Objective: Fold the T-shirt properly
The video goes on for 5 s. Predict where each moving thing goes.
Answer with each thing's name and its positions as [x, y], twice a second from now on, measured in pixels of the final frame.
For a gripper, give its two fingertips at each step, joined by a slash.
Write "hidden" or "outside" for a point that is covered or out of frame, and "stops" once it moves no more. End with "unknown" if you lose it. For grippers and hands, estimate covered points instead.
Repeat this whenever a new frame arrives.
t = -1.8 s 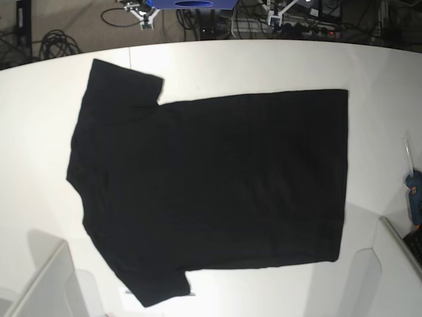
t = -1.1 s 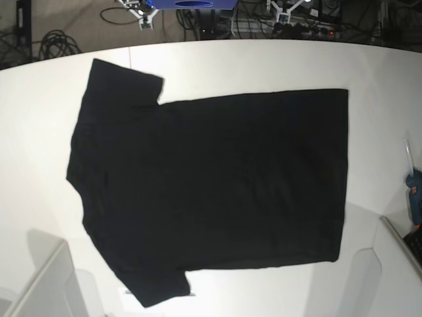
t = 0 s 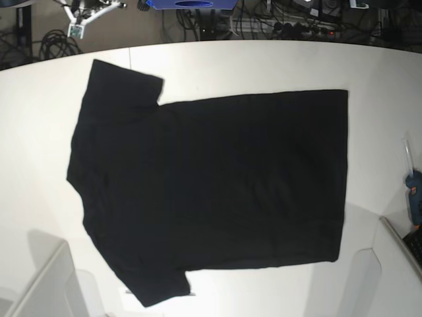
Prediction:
black T-shirt: [202, 181] [202, 181] [202, 181] [202, 181] [202, 181] [202, 181] [202, 181] [202, 181] [202, 178] [205, 161] [205, 152]
robot's left gripper: [344, 11]/[344, 11] [366, 52]/[365, 52] [373, 69]/[346, 72] [372, 79]/[346, 81] [368, 80]/[344, 84] [355, 87]/[333, 93] [346, 100]/[324, 107] [335, 105]/[332, 106] [334, 98]/[334, 98] [335, 78]/[335, 78] [338, 64]/[337, 64]
robot's right gripper: [87, 23]/[87, 23] [75, 81]/[73, 80] [83, 108]/[71, 97] [88, 109]/[77, 98] [98, 107]/[90, 100] [97, 99]/[97, 99] [97, 99]/[97, 99] [97, 99]/[97, 99] [96, 91]/[95, 91] [94, 74]/[94, 74] [92, 63]/[92, 63]

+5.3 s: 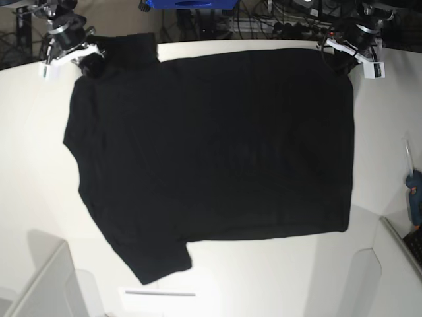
black T-shirt: [206, 147] [207, 154] [207, 171] [209, 177] [211, 180] stops
robot's left gripper: [338, 75]/[337, 75] [340, 106]/[339, 106] [344, 118]/[344, 118] [353, 131]/[352, 132] [357, 137]/[356, 137] [358, 136]/[357, 136] [358, 143]/[358, 143] [367, 150]/[354, 158] [404, 136]/[388, 150] [387, 97]/[375, 112] [372, 111]/[359, 125]
robot's right gripper: [91, 80]/[90, 80] [93, 116]/[93, 115] [91, 143]/[90, 143] [93, 156]/[93, 156] [96, 168]/[96, 168] [108, 172]/[108, 172] [108, 173]/[108, 172] [112, 174]/[104, 167] [68, 151]/[60, 139] [81, 123]/[74, 105] [86, 129]/[78, 112]

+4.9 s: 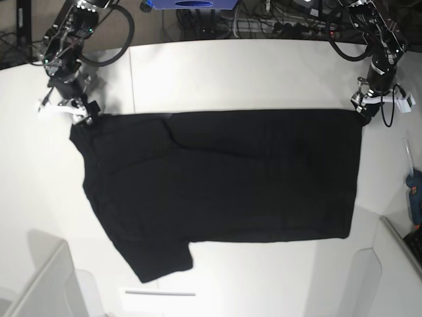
black T-shirt: [213, 180] [213, 180] [213, 180] [213, 179] [215, 160] [214, 146] [212, 131] [213, 125] stops
robot's left gripper: [374, 108]/[362, 123] [368, 121]/[355, 136] [354, 132]/[349, 137] [353, 128]/[352, 129] [359, 113]/[358, 114] [357, 95]/[355, 96] [357, 83]/[356, 83] [357, 74]/[356, 75] [362, 71]/[350, 76] [400, 76]/[382, 86] [380, 119]/[380, 119]
robot's right gripper: [85, 129]/[77, 111] [89, 139]/[82, 122] [85, 141]/[79, 125] [85, 133]/[84, 132] [81, 113]/[80, 112] [77, 96]/[76, 96] [73, 79]/[73, 79] [74, 72]/[73, 71] [74, 73]/[69, 66] [56, 81]/[48, 69] [72, 146]/[61, 136]

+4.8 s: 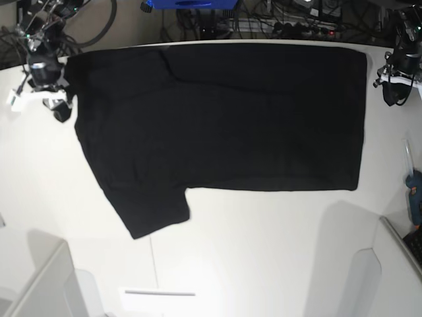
robot's left gripper: [397, 100]/[388, 105] [370, 133]/[370, 133] [371, 137]/[371, 137] [371, 138]/[371, 138] [371, 132]/[371, 132] [372, 141]/[372, 141] [388, 156]/[365, 164] [378, 183]/[356, 192] [358, 187]/[338, 192] [350, 188]/[349, 189] [345, 187]/[344, 187]
robot's right gripper: [58, 121]/[49, 109] [90, 166]/[79, 158] [99, 202]/[86, 193] [108, 213]/[89, 204] [118, 211]/[102, 206] [128, 210]/[114, 207] [121, 208]/[120, 208] [122, 208]/[121, 208] [122, 208]/[121, 208] [121, 208]/[121, 208] [115, 210]/[114, 210]

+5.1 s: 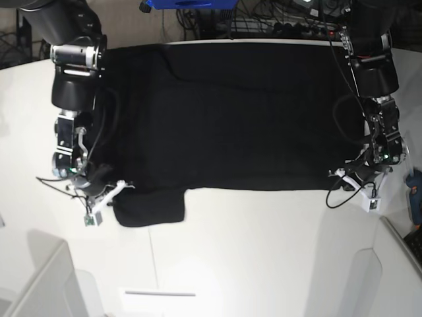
black T-shirt: [214, 122] [210, 120] [207, 112] [206, 106] [208, 102] [210, 98] [212, 94] [213, 92] [214, 90] stops
robot's left gripper: [345, 189]/[344, 189] [351, 177]/[350, 178] [355, 163]/[354, 163] [359, 137]/[358, 137] [357, 132]/[356, 132] [355, 124]/[354, 124] [361, 119]/[360, 118] [363, 113]/[362, 113] [366, 113]/[364, 113] [377, 115]/[375, 115] [372, 99]/[370, 99]
robot's right gripper: [114, 208]/[114, 208] [110, 201]/[109, 201] [106, 188]/[105, 188] [94, 175]/[93, 175] [92, 159]/[91, 159] [87, 142]/[87, 141] [86, 128]/[85, 127] [92, 114]/[91, 114] [92, 118]/[91, 118] [86, 111]/[85, 111] [88, 104]/[87, 104]

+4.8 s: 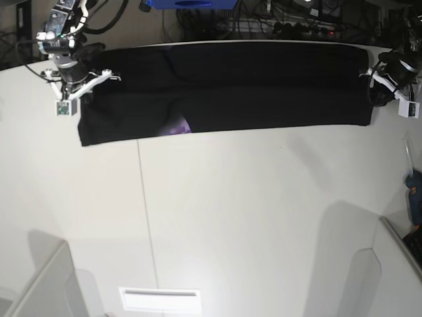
black T-shirt: [215, 89] [216, 87] [217, 85] [217, 85] [216, 99] [213, 117] [211, 124] [211, 124] [211, 124] [213, 123] [224, 121]
robot's left gripper: [376, 105]/[374, 105] [367, 97]/[365, 97] [382, 99]/[359, 96] [363, 95]/[363, 95] [348, 100]/[348, 100] [348, 126]/[348, 126] [367, 142]/[367, 142] [387, 119]/[365, 125] [367, 120]/[347, 127] [354, 125]/[346, 127] [356, 124]/[354, 125]
robot's right gripper: [88, 105]/[87, 105] [91, 97]/[90, 97] [78, 98]/[63, 93] [102, 117]/[102, 117] [98, 121]/[98, 121] [86, 147]/[86, 147] [78, 155]/[78, 155] [97, 152]/[97, 152] stops

